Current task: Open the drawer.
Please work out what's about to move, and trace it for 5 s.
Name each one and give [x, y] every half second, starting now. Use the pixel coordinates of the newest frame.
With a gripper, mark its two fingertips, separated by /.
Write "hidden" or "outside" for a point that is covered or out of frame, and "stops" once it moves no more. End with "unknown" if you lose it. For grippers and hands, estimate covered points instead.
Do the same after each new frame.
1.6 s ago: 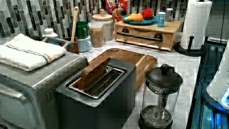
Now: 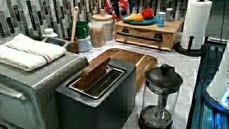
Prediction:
wooden drawer with black handle: [145, 36] [145, 36] [145, 36] [145, 36] [145, 36] [145, 36] [145, 36] [145, 36] [145, 36] [144, 36] [141, 39]
robot gripper: [118, 17]/[131, 13] [123, 14]/[134, 11] [130, 13]/[139, 10] [132, 16]/[141, 11] [127, 19]/[136, 14] [129, 30]/[137, 24] [134, 42]/[142, 36] [135, 46]/[144, 39] [133, 46]/[142, 40] [129, 47]/[140, 41] [121, 50]/[132, 44]

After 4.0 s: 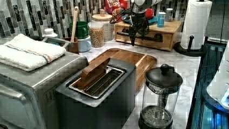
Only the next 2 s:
wooden drawer with black handle: [145, 36] [144, 36] [141, 39] [138, 42] [135, 45]
robot gripper: [133, 46]/[142, 40] [129, 47]/[140, 41] [121, 50]/[132, 44] [112, 56]/[124, 49] [107, 60]/[120, 52]

